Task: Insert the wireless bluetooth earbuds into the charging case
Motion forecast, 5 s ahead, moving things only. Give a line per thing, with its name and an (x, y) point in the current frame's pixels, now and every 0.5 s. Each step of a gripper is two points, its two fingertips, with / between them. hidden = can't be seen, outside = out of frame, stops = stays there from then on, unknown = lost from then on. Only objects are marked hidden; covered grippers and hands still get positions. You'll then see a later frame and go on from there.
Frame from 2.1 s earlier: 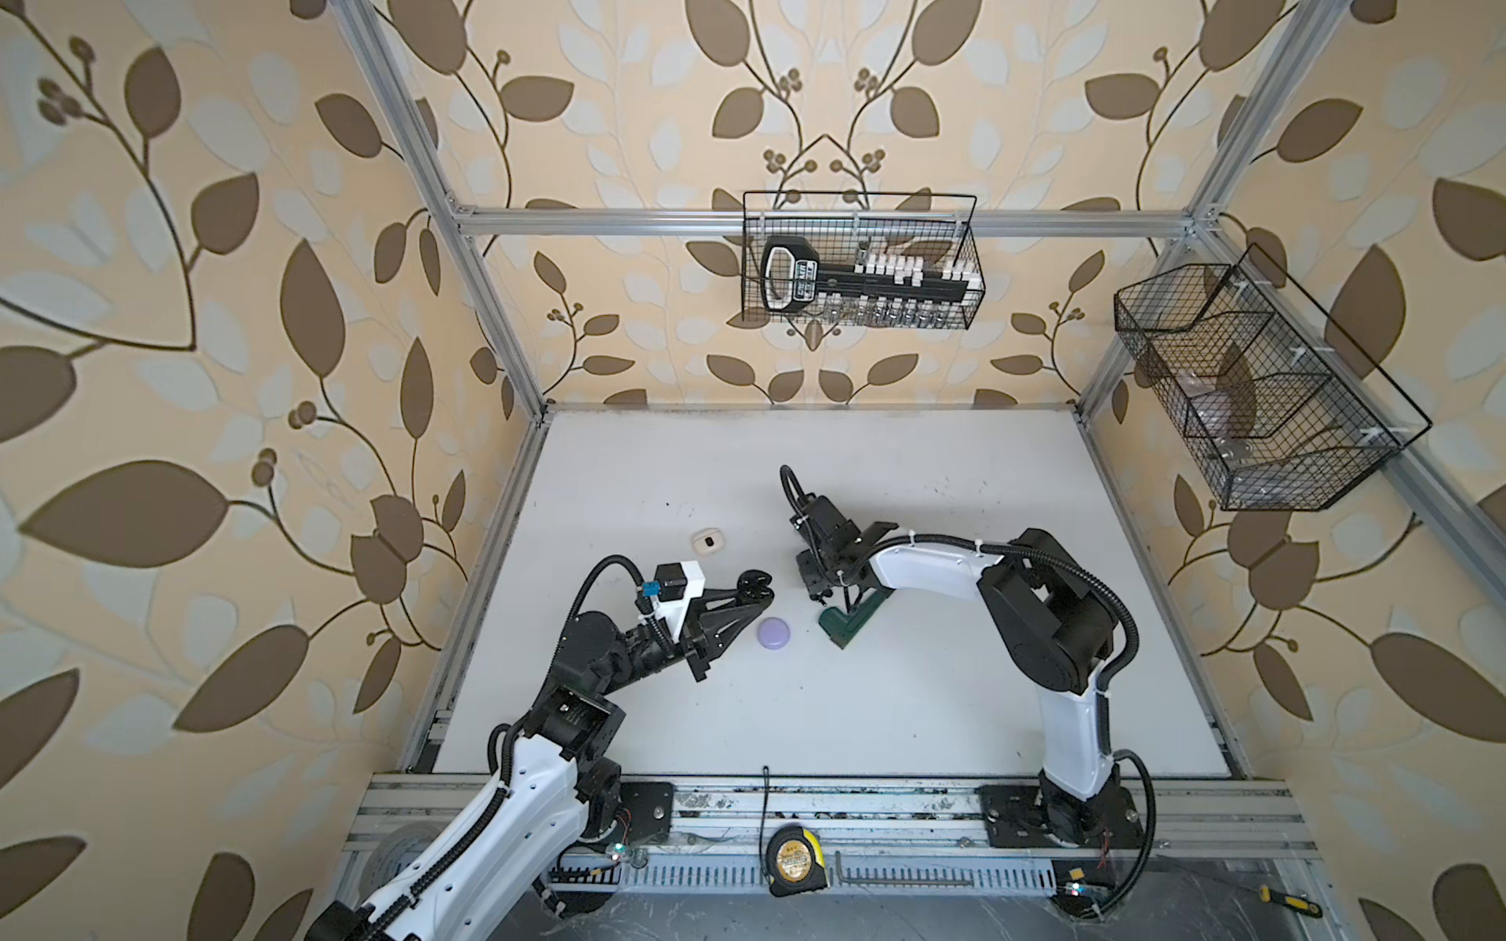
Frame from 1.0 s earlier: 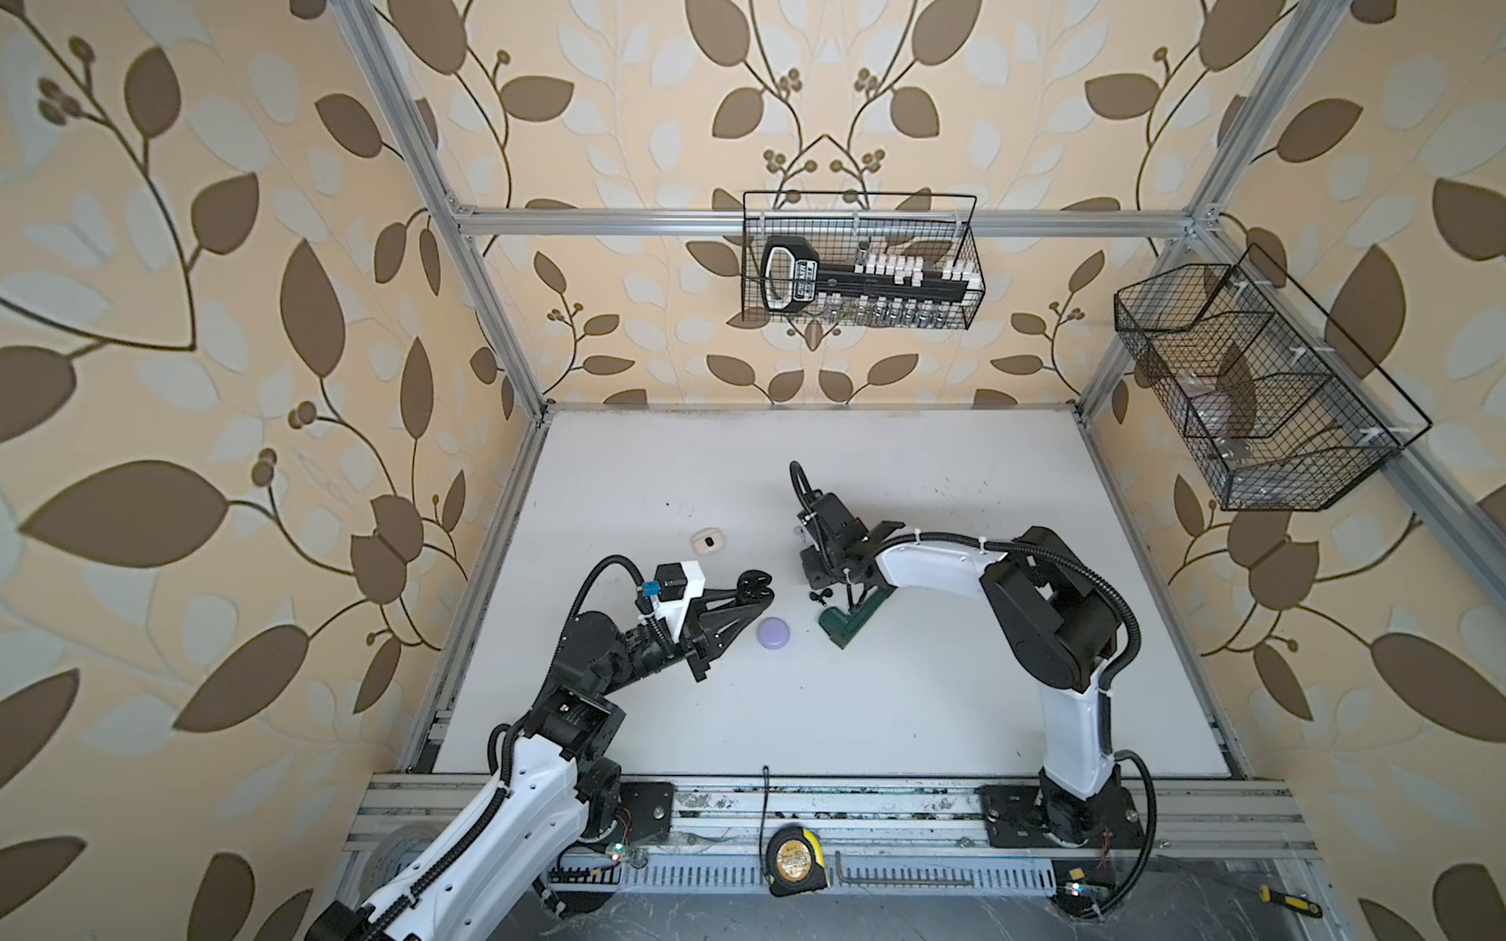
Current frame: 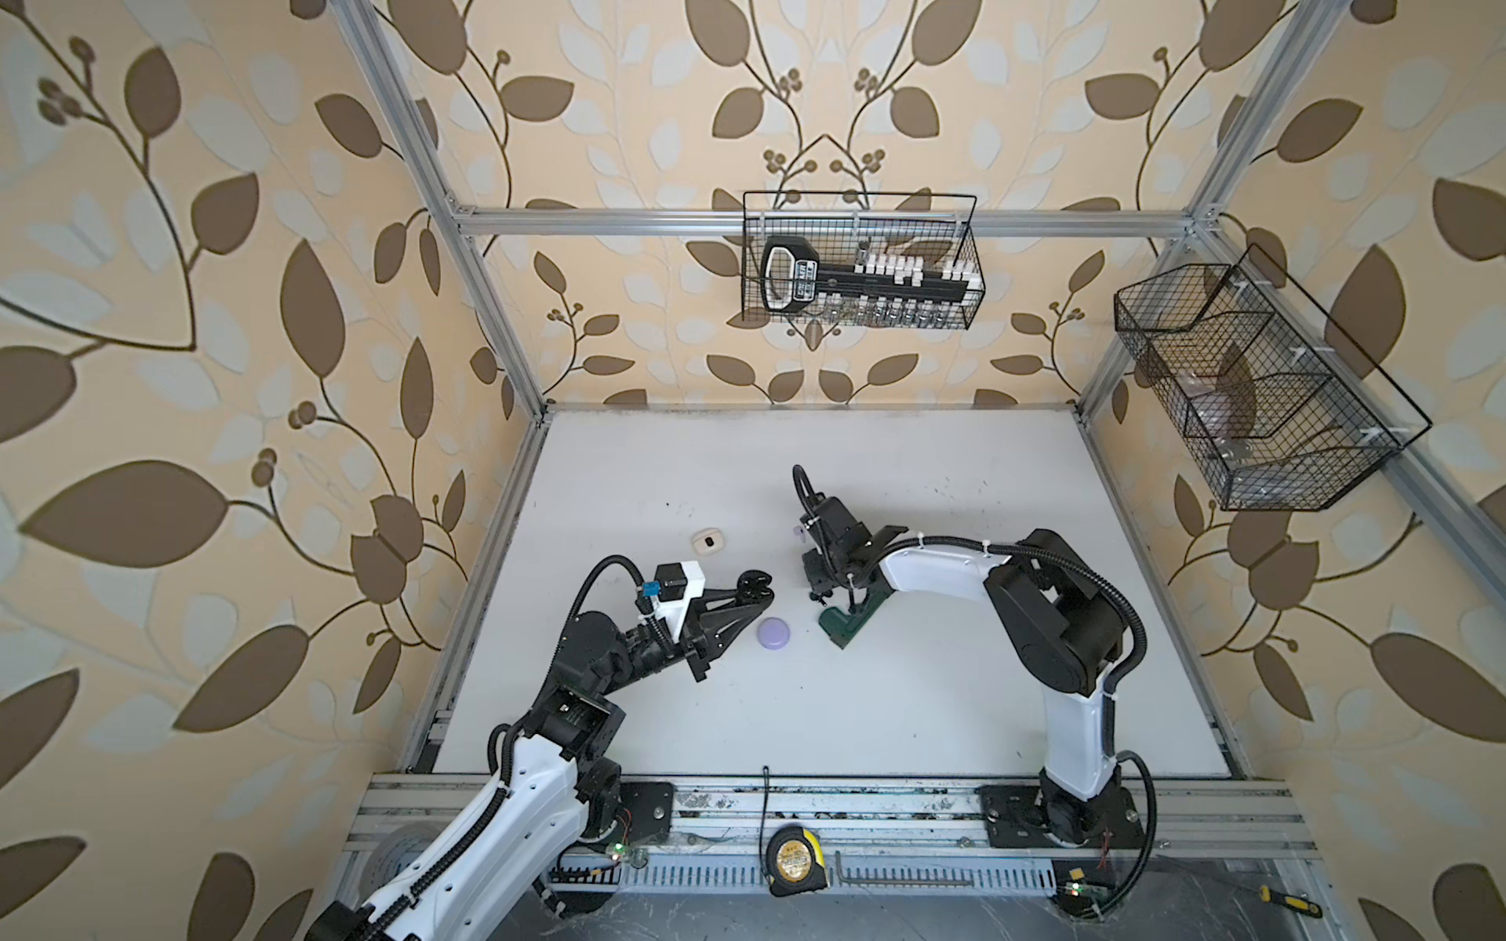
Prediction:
robot's right gripper: (818, 566)/(828, 562) (817, 565)/(829, 562) (817, 564)/(828, 561) (819, 564)/(826, 562) (819, 529)/(826, 527) (792, 539)/(798, 537) (770, 570)/(776, 567) (747, 584)/(753, 581) (739, 582)/(745, 578) (739, 576)/(745, 572) (859, 528)/(864, 528)

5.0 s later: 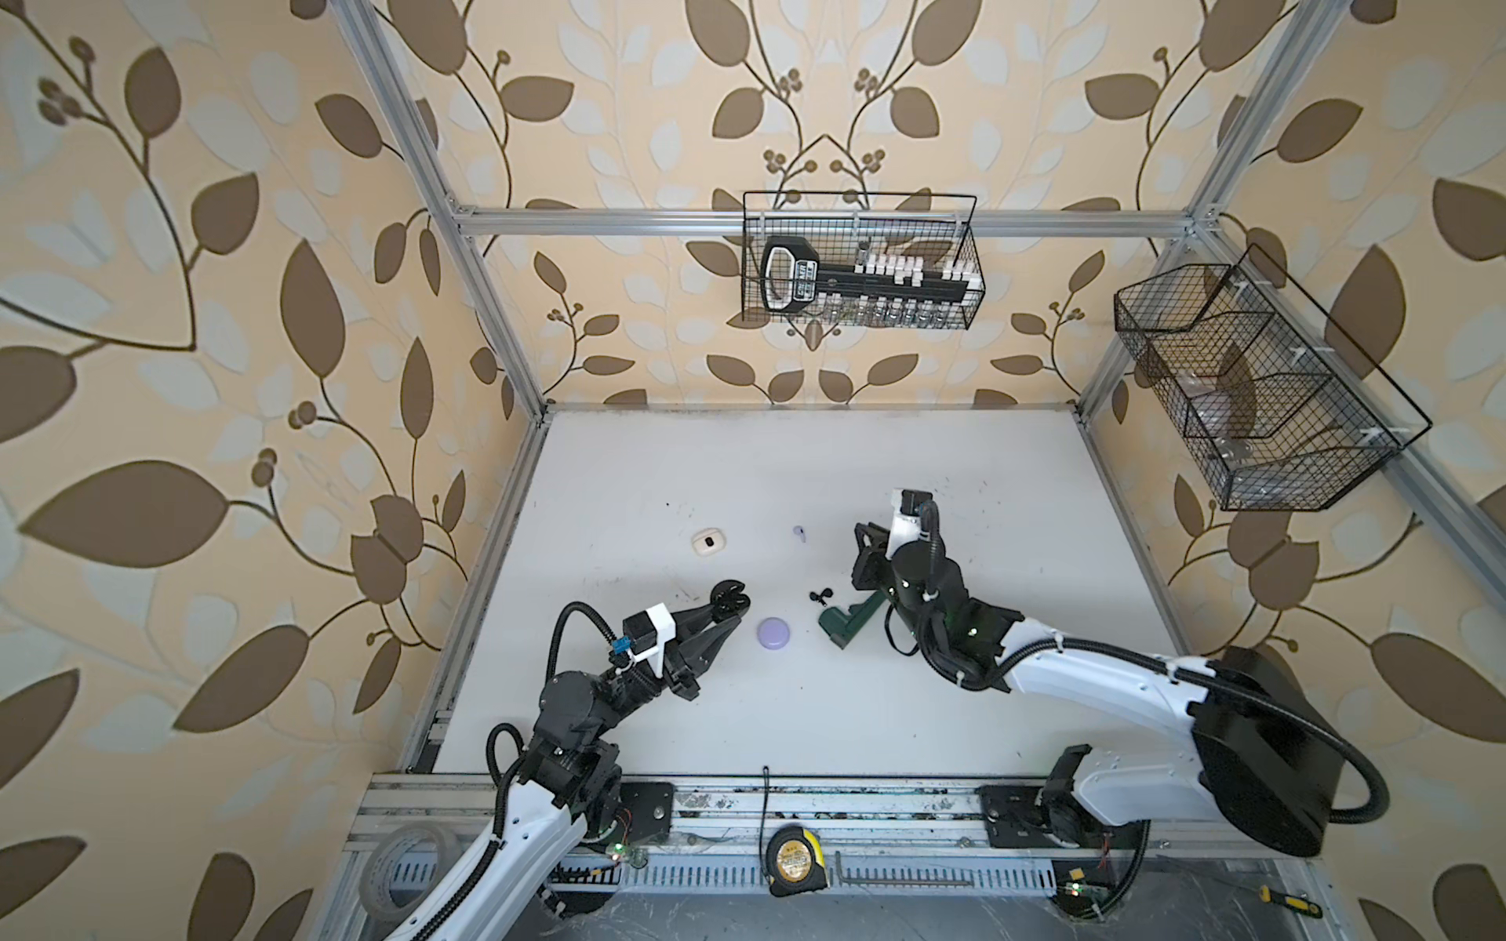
green pipe wrench: (861, 605) (861, 605) (861, 605) (868, 609) (884, 620) (900, 631) stops
robot's right gripper: (859, 528)/(864, 528) (831, 551)/(836, 551) (825, 549)/(833, 549) (826, 563)/(852, 560) (817, 613)/(844, 604) (851, 642)/(875, 633) (828, 584)/(857, 578) (820, 588)/(846, 583) stops

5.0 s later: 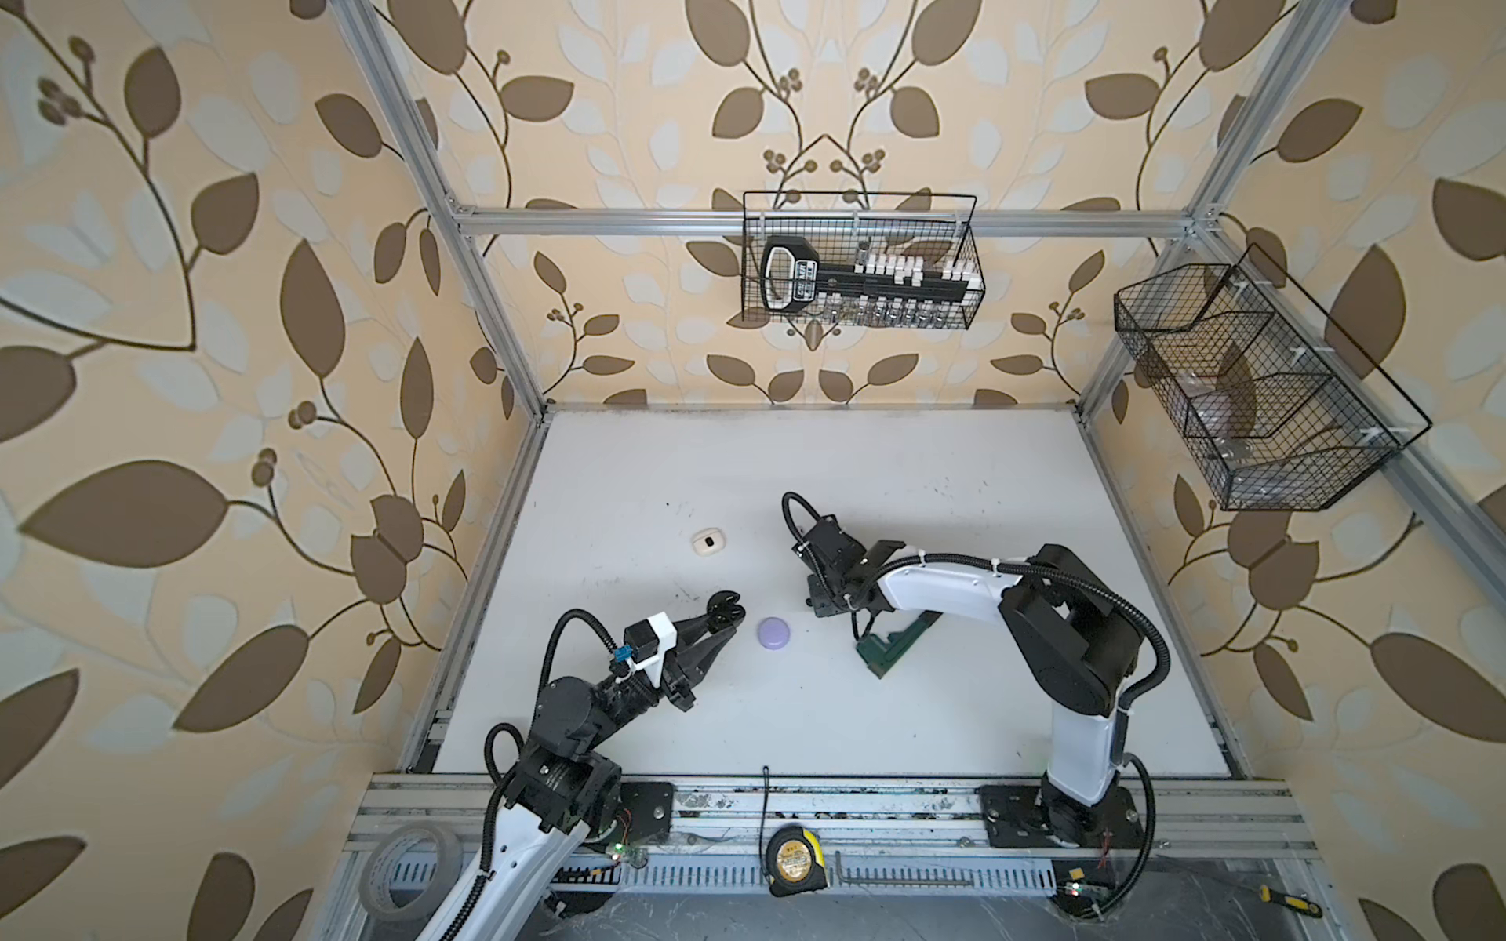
robot's right gripper: (828, 593)/(841, 590) (826, 596)/(837, 594) (832, 600)/(840, 599) (838, 543)/(845, 543) (782, 577)/(789, 574) (753, 586)/(760, 582) (743, 586)/(750, 581) (739, 583)/(746, 579) (743, 583)/(750, 579) (741, 592)/(748, 589) (739, 598)/(752, 591)

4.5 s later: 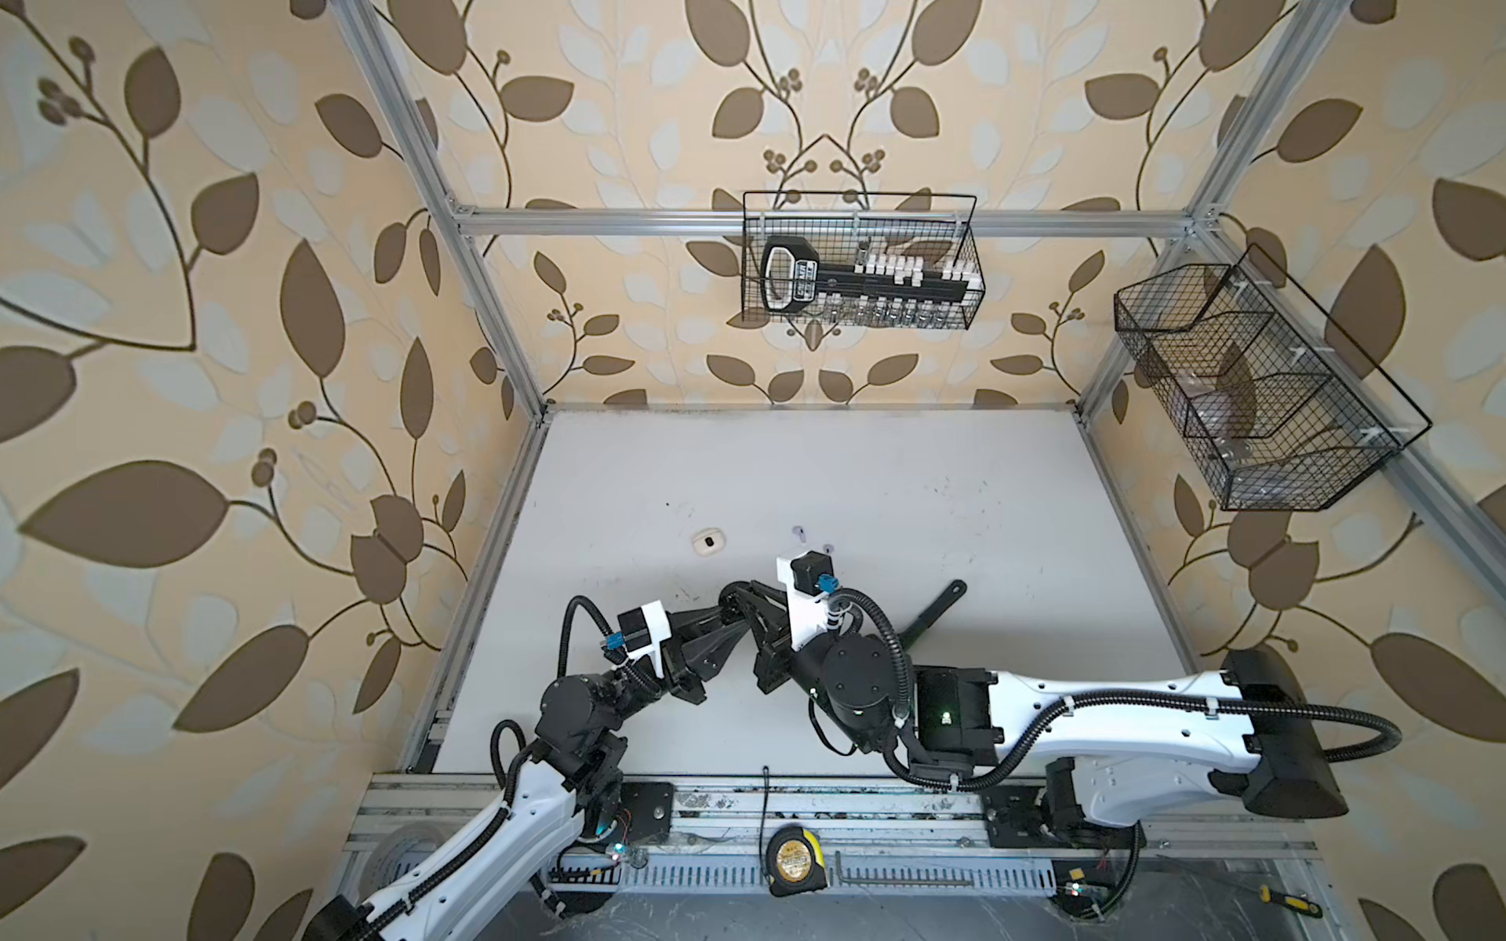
black charging case: (737, 600) (737, 600) (737, 602) (739, 608) (739, 612) (739, 612) (739, 612) (739, 612) (741, 610) (752, 604) (766, 593)
black earbud: hidden hidden hidden (812, 602) hidden hidden hidden hidden hidden hidden (824, 550)
robot's right gripper: (741, 593)/(748, 589) (738, 599)/(753, 591) (760, 598)/(787, 584) (848, 558)/(875, 554) (800, 614)/(825, 606) (808, 602)/(828, 596) (816, 598)/(828, 594) (816, 596)/(825, 594) (823, 601)/(830, 600) (843, 557)/(850, 556) (832, 545)/(838, 544)

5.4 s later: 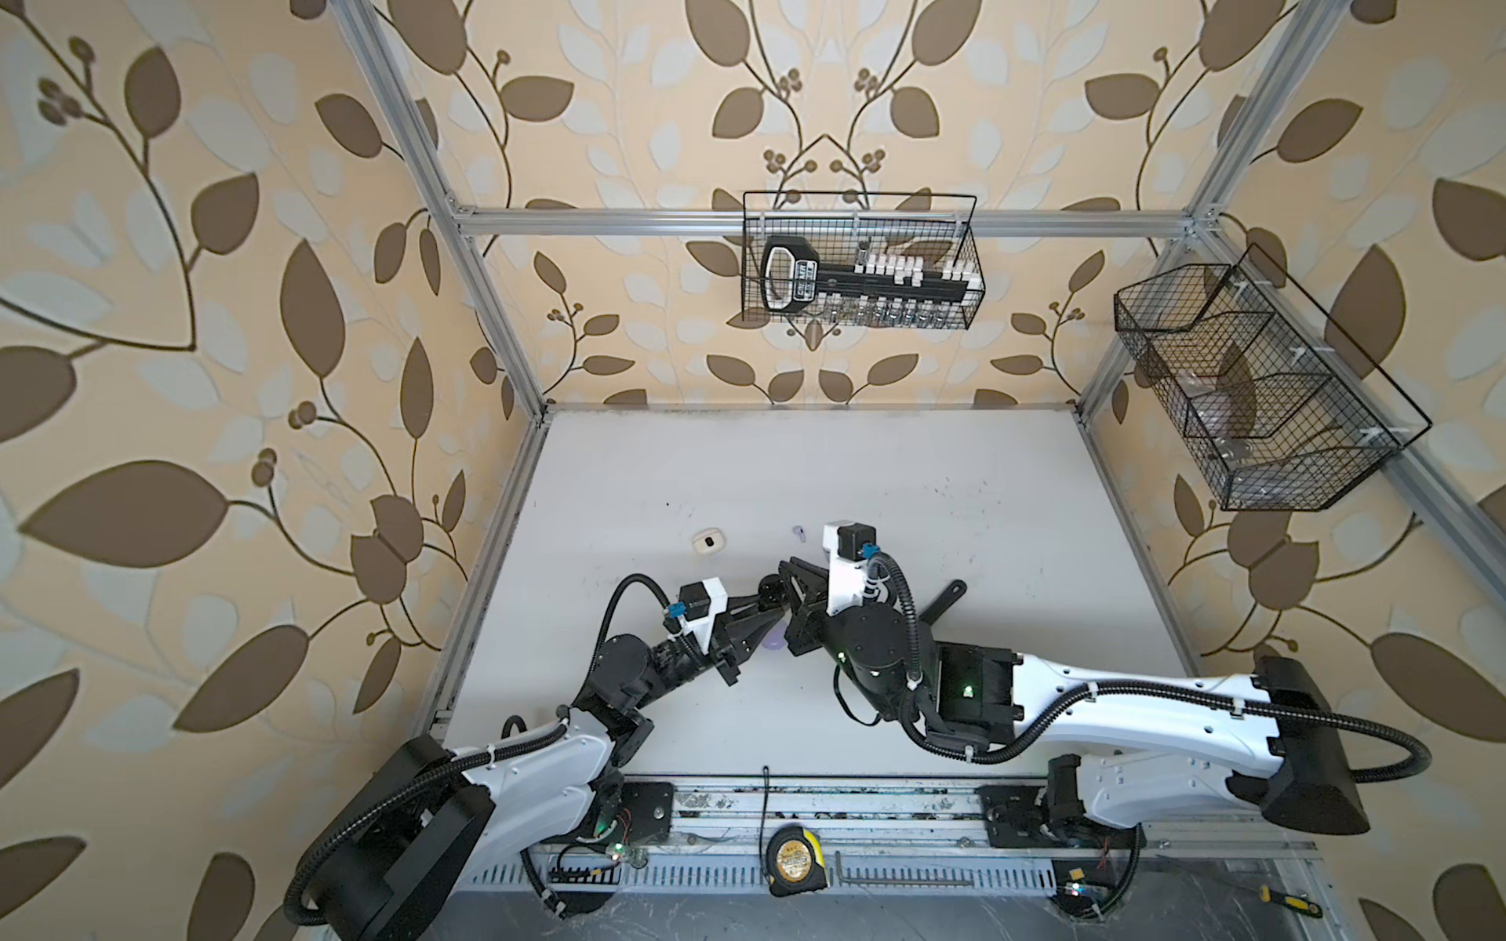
black charging case: (774, 590) (769, 588) (767, 586) (767, 586) (764, 588) (762, 586) (761, 589) (760, 592) (760, 596) (760, 599) (770, 621)
black earbud: (774, 595) hidden hidden hidden hidden hidden hidden (755, 600) (755, 603) (755, 606) (766, 626)
black earbud: (784, 565) hidden hidden hidden hidden hidden hidden (767, 598) (766, 601) (765, 604) (777, 627)
robot's right gripper: (783, 565)/(788, 564) (765, 566)/(770, 564) (765, 573)/(770, 572) (764, 574)/(768, 574) (764, 581)/(768, 579) (758, 589)/(764, 587) (751, 599)/(768, 594) (785, 589)/(795, 585) (771, 607)/(778, 603) (762, 613)/(768, 609) (797, 582)/(807, 577)

